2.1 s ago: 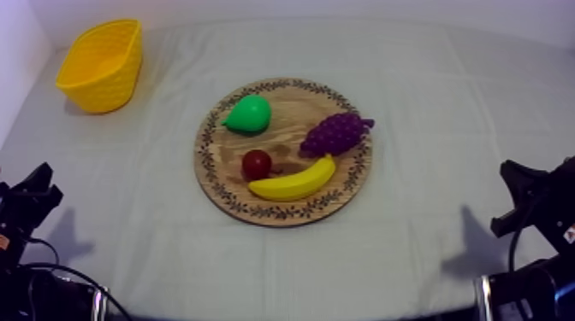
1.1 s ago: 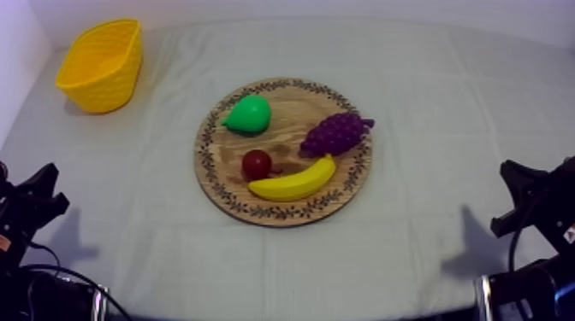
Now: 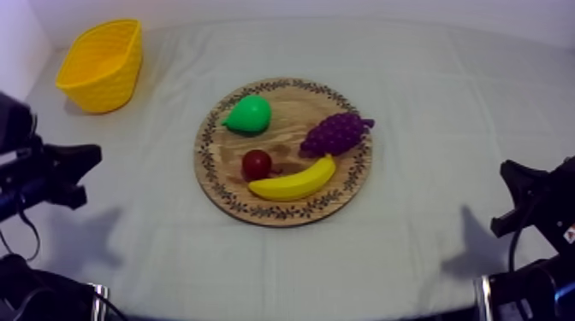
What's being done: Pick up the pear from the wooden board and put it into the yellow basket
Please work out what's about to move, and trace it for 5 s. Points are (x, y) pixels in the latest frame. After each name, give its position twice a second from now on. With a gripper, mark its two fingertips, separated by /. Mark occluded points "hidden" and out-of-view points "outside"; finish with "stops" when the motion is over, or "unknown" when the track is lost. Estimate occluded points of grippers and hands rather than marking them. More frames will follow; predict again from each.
robot's left gripper: (101, 156)/(101, 156) (113, 126)/(113, 126) (151, 85)/(151, 85) (203, 55)/(203, 55) (226, 45)/(226, 45) (237, 52)/(237, 52) (229, 46)/(241, 69) (227, 48)/(251, 89) (231, 80)/(251, 117) (238, 98)/(258, 131) (239, 109)/(257, 136)

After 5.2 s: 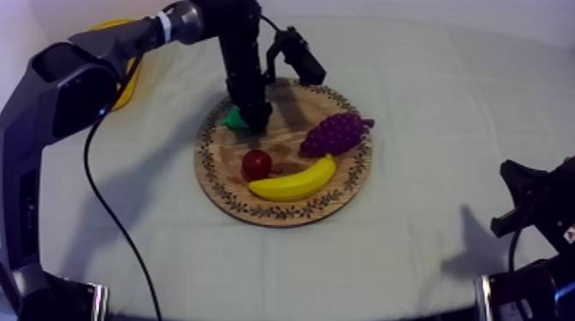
green toy pear: (248, 114) (249, 106) (234, 66) (220, 26) (167, 23) (113, 20) (70, 18) (74, 25) (84, 38) (99, 55) (111, 65)
robot's left gripper: (242, 113)/(258, 136) (244, 106)/(261, 130) (241, 64)/(261, 92) (209, 31)/(235, 53) (160, 14)/(190, 25) (91, 19)/(121, 19) (60, 25)/(89, 21) (65, 31)/(94, 27) (75, 44)/(102, 40) (85, 63)/(112, 60) (80, 65)/(115, 61)

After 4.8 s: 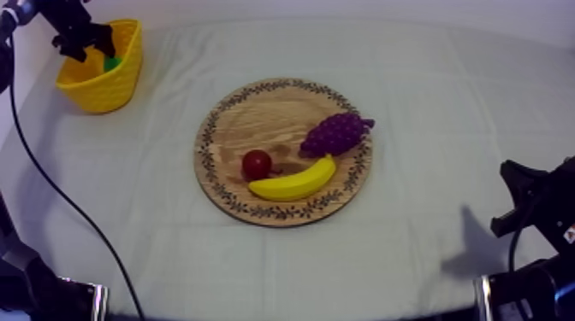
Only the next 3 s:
robot's left gripper: (82, 65)/(115, 61) (80, 61)/(113, 58) (74, 50)/(101, 47) (58, 35)/(73, 33) (38, 49)/(44, 49) (34, 90)/(34, 90) (41, 163)/(41, 163)

